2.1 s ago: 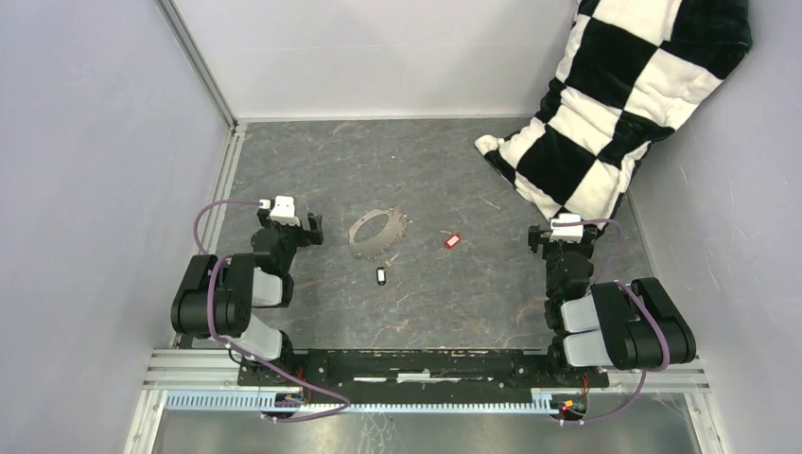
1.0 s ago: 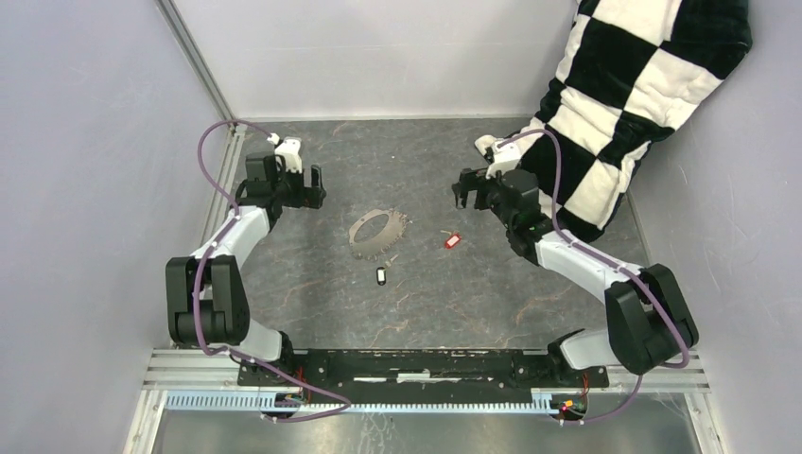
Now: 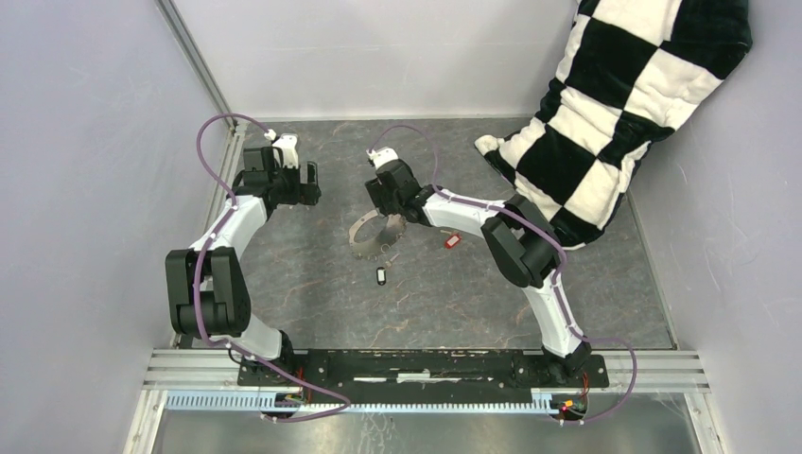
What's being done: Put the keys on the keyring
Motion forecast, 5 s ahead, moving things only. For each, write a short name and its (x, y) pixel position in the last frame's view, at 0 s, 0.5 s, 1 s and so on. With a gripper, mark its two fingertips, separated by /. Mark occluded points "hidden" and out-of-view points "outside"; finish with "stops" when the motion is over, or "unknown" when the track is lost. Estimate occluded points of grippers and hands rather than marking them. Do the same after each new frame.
large flat metal keyring: (377, 232) (375, 233) (375, 233) (373, 233) (368, 227) (361, 221) (359, 246) (357, 260) (354, 257) (351, 260) (353, 268)
robot's left gripper: (289, 190)/(318, 192) (288, 190)/(318, 192) (287, 191)/(317, 193) (289, 193)/(318, 196) (306, 187)/(329, 202) (311, 185)/(324, 213) (325, 212)/(332, 242) (334, 235)/(338, 255) (329, 234)/(334, 256) (339, 233)/(342, 250) (339, 246)/(341, 254)
robot's right gripper: (382, 204)/(401, 194) (384, 207)/(398, 200) (390, 209)/(396, 206) (392, 208)/(392, 208) (374, 194)/(374, 194) (356, 206)/(356, 206) (356, 235)/(356, 235) (343, 243)/(343, 243) (350, 234)/(350, 234) (346, 244)/(346, 244) (343, 247)/(343, 247)

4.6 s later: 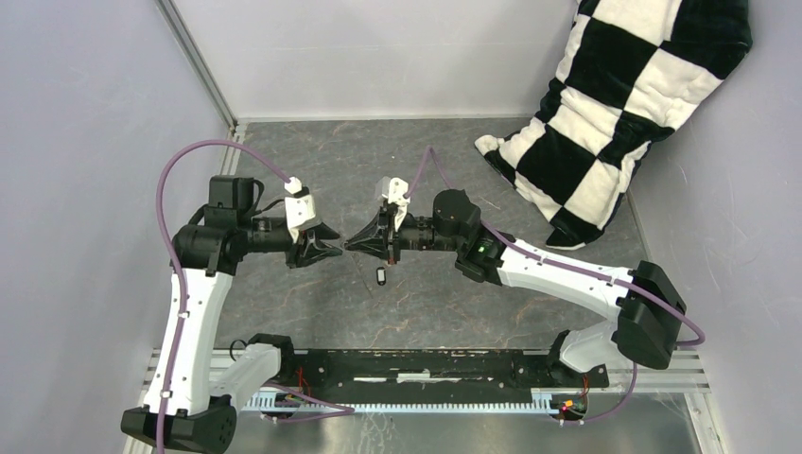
large flat metal keyring: (351, 261) (354, 270) (351, 272) (348, 270) (351, 268) (357, 266) (357, 270) (356, 276) (355, 282) (357, 278) (360, 273)
robot's left gripper: (340, 238)/(342, 251) (340, 247)/(341, 253) (342, 251)/(342, 253) (343, 253)/(343, 253) (345, 260)/(345, 260) (351, 255)/(351, 255) (351, 257)/(351, 257) (351, 268)/(351, 268) (351, 271)/(351, 271) (352, 262)/(352, 262) (355, 258)/(355, 258)
robot's right gripper: (345, 245)/(345, 245) (343, 249)/(343, 249) (341, 249)/(341, 249) (340, 250)/(340, 250) (348, 257)/(349, 240) (380, 275)/(379, 252) (367, 278)/(366, 260) (355, 277)/(356, 262) (356, 286)/(357, 266) (366, 281)/(368, 262) (358, 265)/(361, 248)

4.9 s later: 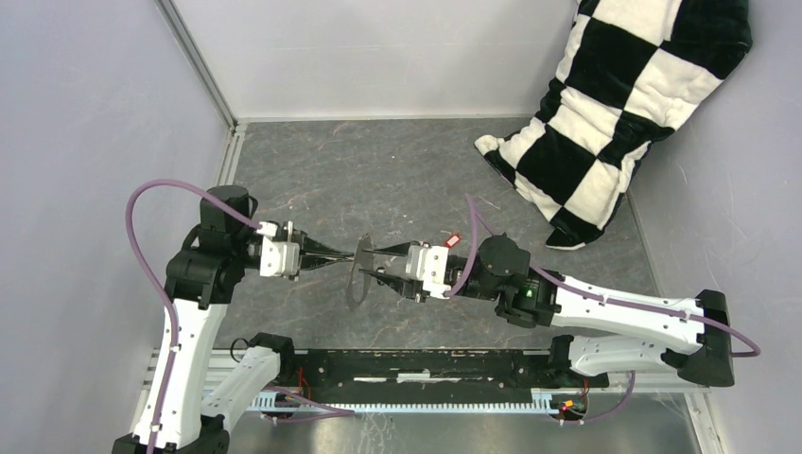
robot's left gripper: (355, 257)/(355, 257) (354, 257)/(354, 257) (354, 258)/(354, 258) (356, 261)/(356, 261) (357, 260)/(356, 277) (361, 252)/(361, 264) (361, 262)/(360, 274) (362, 260)/(362, 264) stops
robot's right gripper: (358, 268)/(361, 251) (343, 260)/(343, 243) (350, 265)/(349, 255) (349, 254)/(349, 254) (368, 253)/(368, 253) (361, 256)/(361, 256) (358, 255)/(358, 255) stops

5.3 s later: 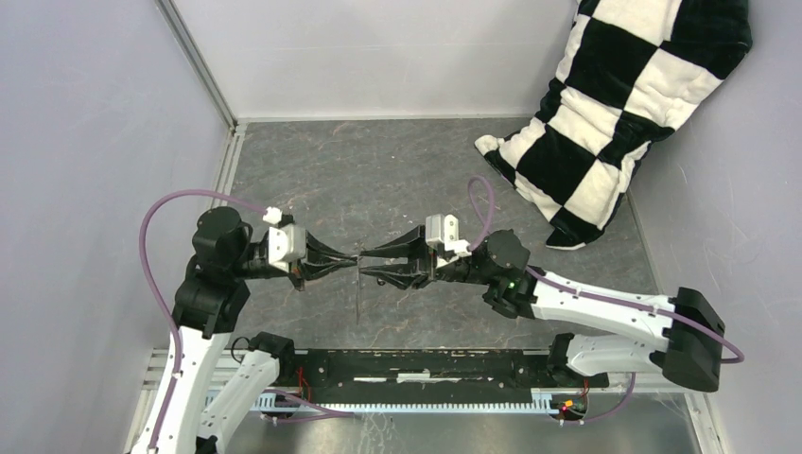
large flat metal keyring: (358, 285) (353, 290) (358, 288) (356, 299) (353, 304) (354, 306) (359, 305) (358, 302) (359, 292) (362, 293) (363, 305)
robot's left gripper: (358, 259)/(358, 259) (350, 267)/(350, 267) (351, 273)/(351, 273) (350, 280)/(350, 280) (349, 284)/(349, 284) (354, 278)/(354, 278) (355, 276)/(355, 276) (355, 274)/(355, 274) (355, 270)/(355, 270) (354, 268)/(354, 280) (356, 276)/(355, 286)
robot's right gripper: (359, 268)/(360, 253) (379, 278)/(380, 257) (366, 283)/(365, 266) (374, 284)/(373, 267) (370, 293)/(368, 277) (358, 282)/(357, 264) (351, 279)/(349, 267) (349, 278)/(346, 262) (347, 272)/(347, 268) (361, 275)/(361, 275) (358, 279)/(358, 279)

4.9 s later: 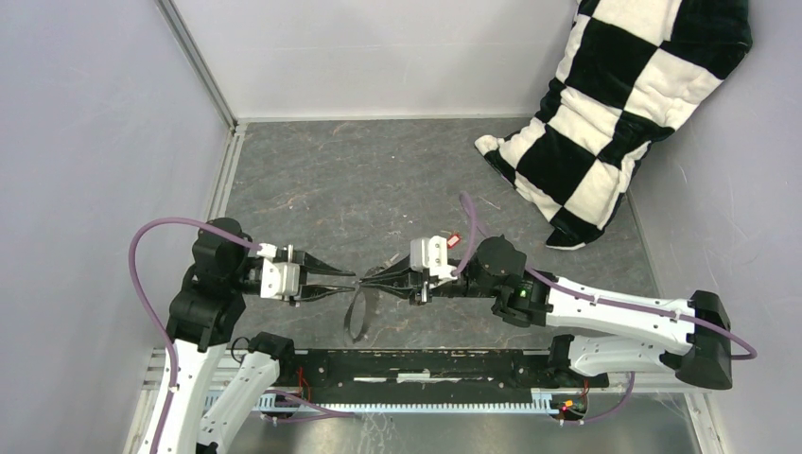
large flat metal keyring: (363, 305) (362, 305) (363, 301) (362, 301) (361, 291) (361, 295) (361, 295) (362, 292) (370, 292) (359, 288) (361, 291)
robot's right gripper: (360, 280)/(360, 280) (349, 279)/(349, 279) (348, 279)/(348, 279) (348, 282)/(348, 282) (345, 272)/(344, 254) (349, 278)/(347, 265) (349, 272)/(348, 263) (347, 269)/(347, 269) (360, 272)/(360, 272) (356, 269)/(356, 269) (352, 270)/(352, 270)

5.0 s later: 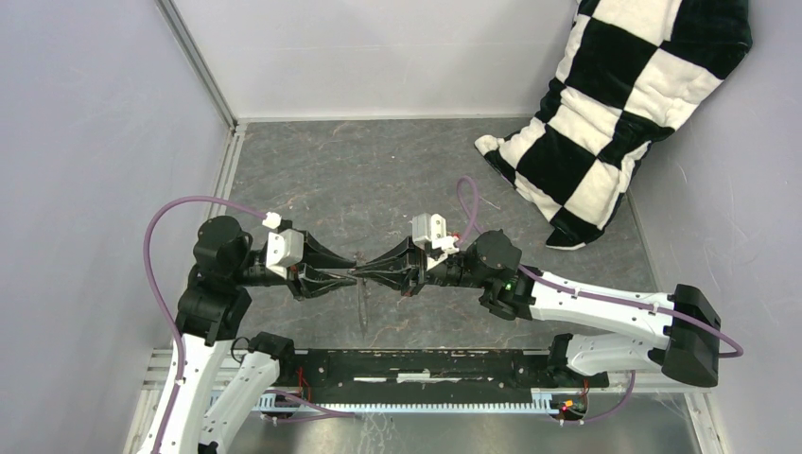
large flat metal keyring: (361, 291) (366, 294) (365, 292) (356, 295) (352, 308) (361, 290) stops
robot's left gripper: (358, 266)/(358, 278) (358, 269)/(358, 276) (357, 271)/(357, 271) (349, 280)/(349, 280) (351, 286)/(351, 286) (356, 270)/(356, 270) stops
robot's right gripper: (352, 270)/(352, 270) (351, 271)/(351, 271) (351, 278)/(351, 269) (372, 274)/(375, 251) (393, 253)/(410, 223) (435, 241)/(460, 228) (455, 232)/(475, 230) (454, 237)/(467, 238) (455, 234)/(461, 236) (456, 233)/(456, 233) (452, 224)/(459, 224)

